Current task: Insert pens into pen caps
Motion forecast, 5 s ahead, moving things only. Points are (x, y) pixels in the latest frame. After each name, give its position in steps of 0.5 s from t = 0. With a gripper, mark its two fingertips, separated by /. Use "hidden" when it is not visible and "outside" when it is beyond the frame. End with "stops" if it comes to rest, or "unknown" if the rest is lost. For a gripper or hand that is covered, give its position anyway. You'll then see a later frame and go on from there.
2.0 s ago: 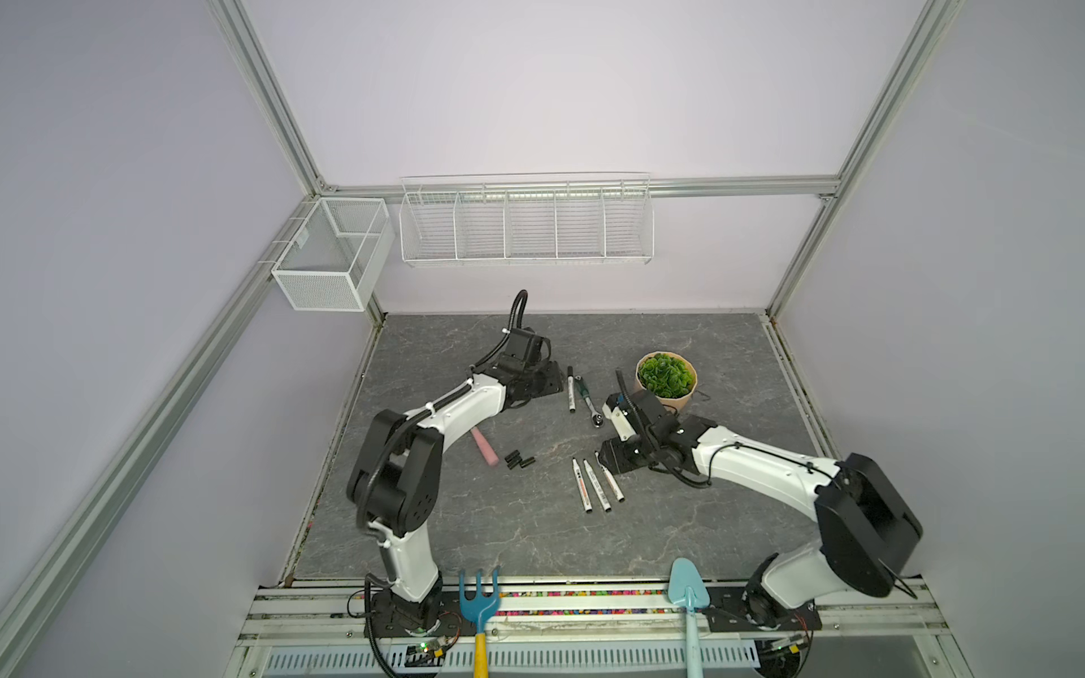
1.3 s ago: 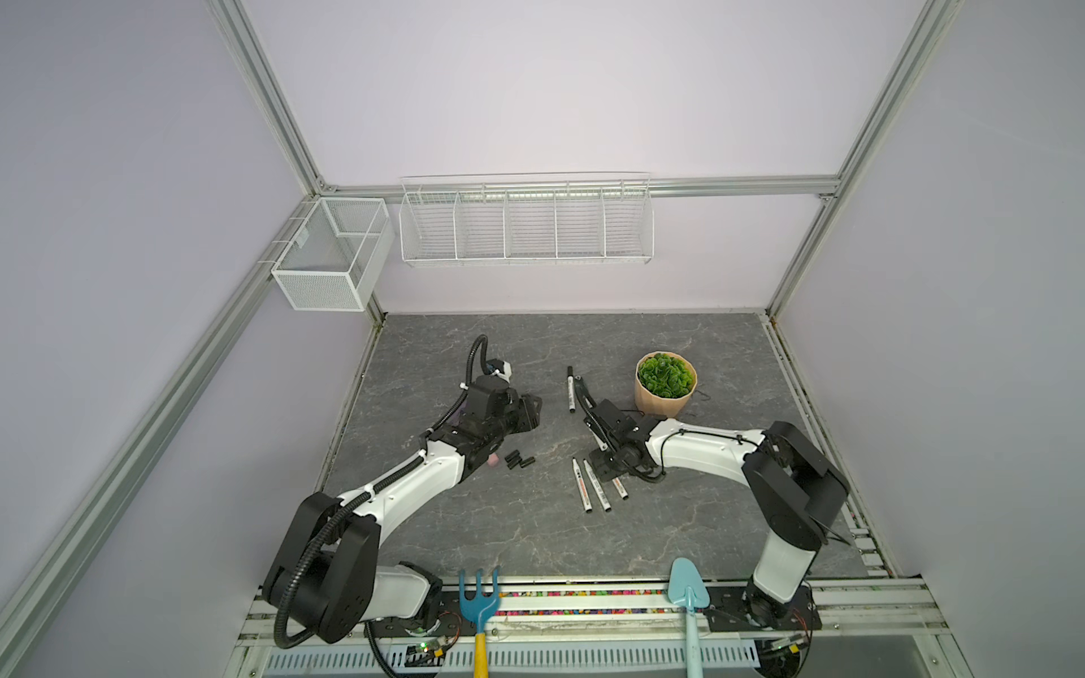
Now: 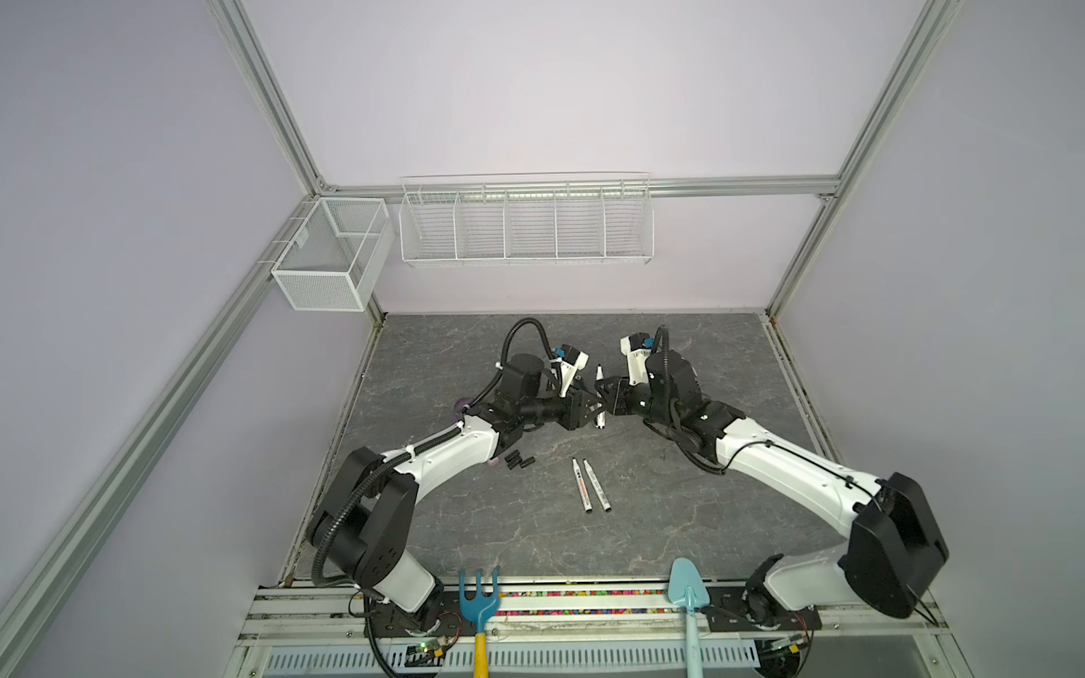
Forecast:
white marker pen: (600, 397) (592, 390) (538, 382) (462, 381) (458, 389) (458, 390) (459, 387) (463, 389) (466, 390) (468, 390) (513, 402)
black pen cap: (527, 461) (527, 461) (527, 461) (527, 461) hidden hidden (539, 453) (539, 453) hidden hidden (588, 412)
robot's left gripper: (599, 400)/(608, 406) (609, 398)/(611, 399) (526, 388)/(529, 387) (464, 391)/(467, 389) (462, 393)/(466, 391) (463, 396)/(466, 394) (466, 394)/(469, 393) (469, 396)/(472, 395) (473, 396)/(476, 394) (474, 395)/(477, 394) (506, 403)/(510, 402)
robot's right gripper: (596, 383)/(600, 384) (600, 379)/(604, 380) (556, 423)/(573, 415) (521, 477)/(544, 456) (524, 473)/(548, 452) (519, 469)/(543, 448) (545, 462)/(571, 444) (542, 452)/(565, 437) (533, 456)/(548, 446) (534, 455)/(543, 448) (569, 440)/(573, 438)

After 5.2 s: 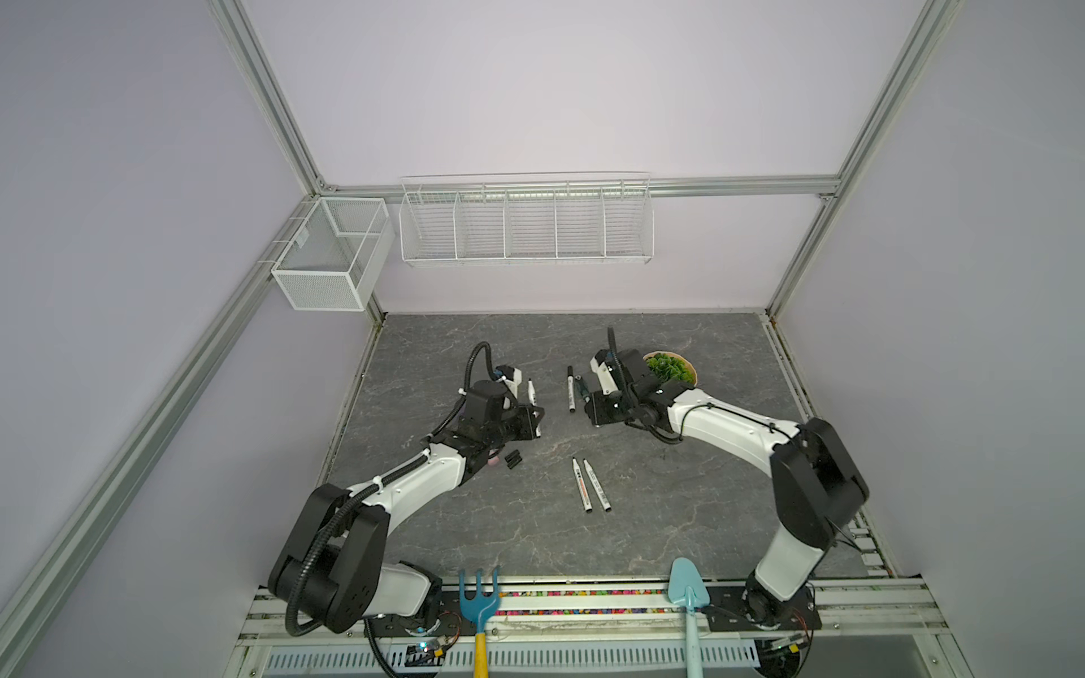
white marker pen: (534, 408) (562, 408) (568, 410) stops
black pen cap: (588, 412) (573, 378) (570, 371) (570, 373) (572, 374) stops
robot's left gripper: (538, 413)/(541, 413) (572, 414)/(575, 416) (574, 417)/(576, 418) (575, 418)/(577, 419) (576, 418)/(579, 419) (579, 420)/(581, 422) (581, 420)/(583, 422) (583, 421)/(586, 423) (582, 421)/(585, 422) (584, 421)/(587, 422) (577, 411)/(580, 414)
robot's right gripper: (585, 409)/(589, 409) (573, 375)/(576, 375) (570, 369)/(573, 368) (567, 371)/(570, 371) (569, 374)/(572, 373) (572, 377)/(575, 377) stops

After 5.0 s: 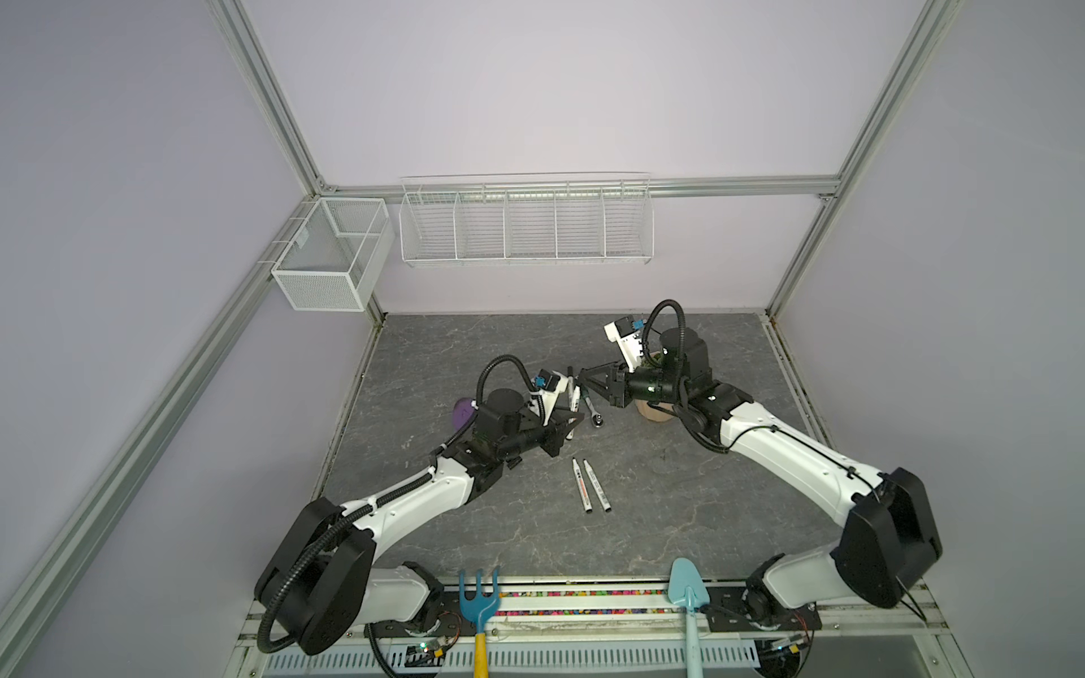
black pen cap: (578, 378) (576, 381) (578, 383) (578, 383) (578, 386) (578, 388) (583, 392) stops
robot's right gripper: (579, 378)/(581, 377) (580, 382)/(583, 381) (583, 384)/(585, 383) (582, 382)/(584, 382) (582, 387)/(584, 386) (583, 389)/(585, 388) (587, 393)/(589, 391) stops

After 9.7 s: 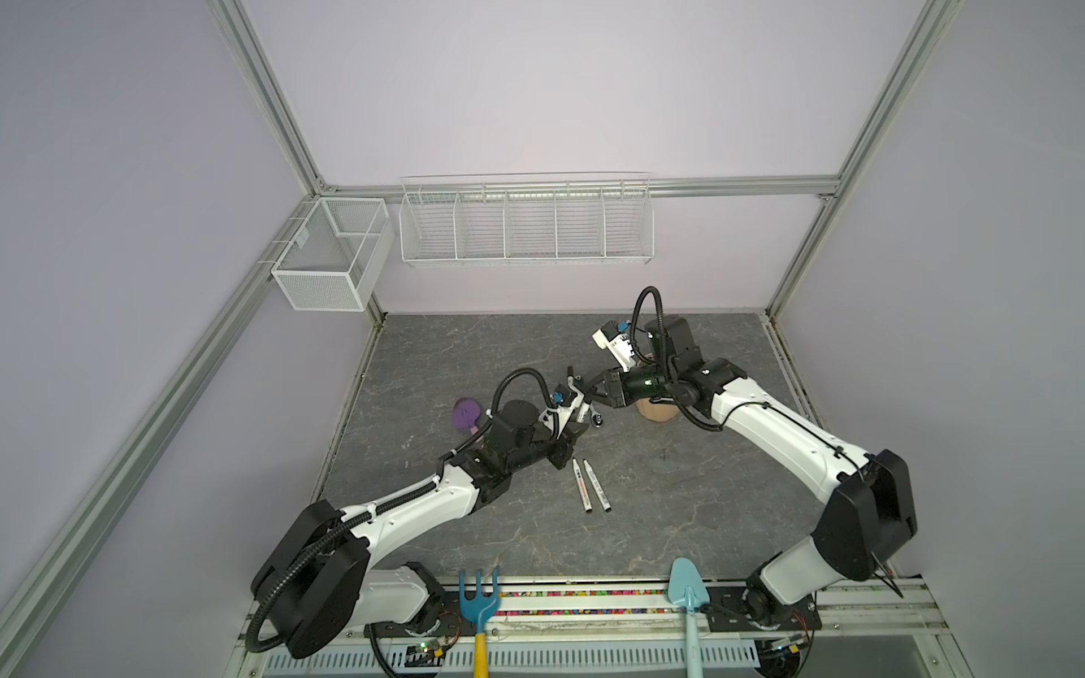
white marker pen: (580, 420) (580, 422) (576, 418) (572, 414) (570, 412) (570, 411) (570, 410) (567, 402) (566, 390) stops
black pen cap: (588, 397) (588, 398) (584, 394) (579, 391) (576, 388) (575, 388) (575, 388) (572, 377) stops
robot's left gripper: (582, 422)/(585, 425) (581, 422)/(584, 425) (580, 413)/(583, 416) (576, 416)/(579, 418) (574, 412)/(577, 415) (573, 413)/(577, 416) (575, 413)/(578, 415) (570, 401)/(573, 403) (568, 386)/(572, 388) stops
robot's right gripper: (580, 393)/(583, 392) (579, 395)/(582, 394) (576, 399)/(587, 396) (581, 378)/(591, 375) (574, 379)/(583, 376) (568, 386)/(571, 385) (569, 383)/(571, 382) (565, 378)/(568, 377) stops

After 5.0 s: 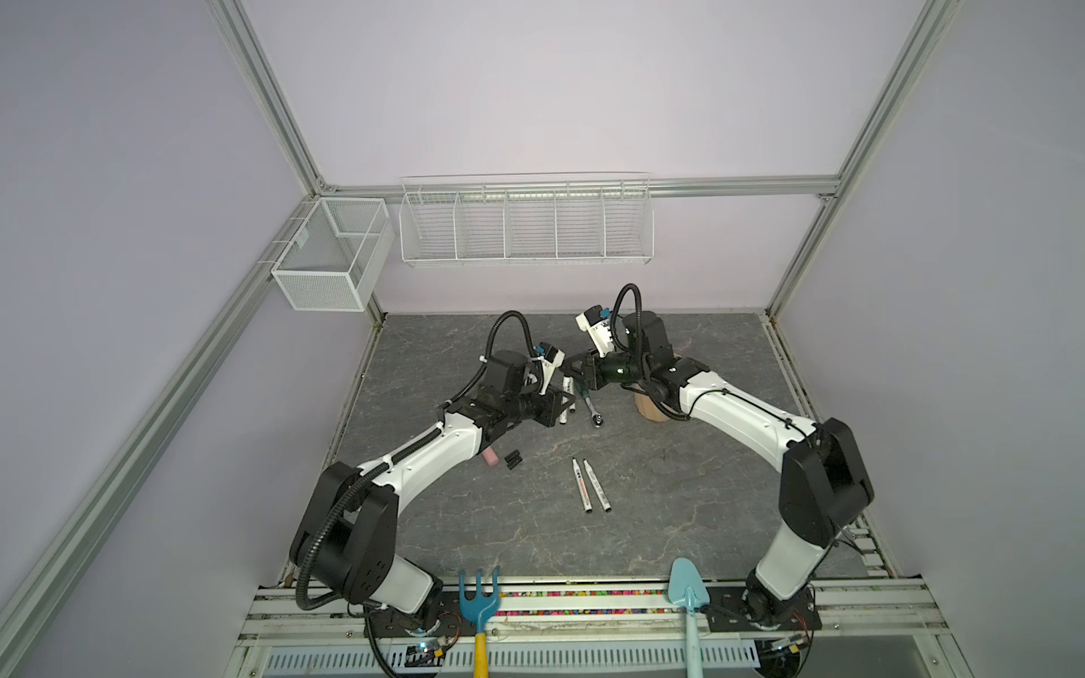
white marker pen: (581, 485) (581, 485) (581, 485) (581, 485) (581, 485) (581, 485) (581, 485) (574, 487) (562, 490) (557, 488) (566, 456)
robot's left gripper: (568, 393)/(571, 394) (576, 407)/(579, 409) (582, 403)/(584, 405) (556, 405)/(559, 406) (561, 400)/(564, 400) (555, 400)/(566, 398) (546, 400)/(562, 399) (570, 456)/(595, 475) (562, 471)/(586, 493) (558, 478)/(570, 487) (564, 455)/(566, 456)
robot's right gripper: (560, 372)/(563, 370) (571, 380)/(573, 380) (575, 373)/(589, 378) (610, 345)/(628, 350) (612, 362)/(632, 367) (613, 369)/(633, 373) (612, 377)/(632, 379) (608, 386)/(631, 387) (615, 389)/(638, 389) stops

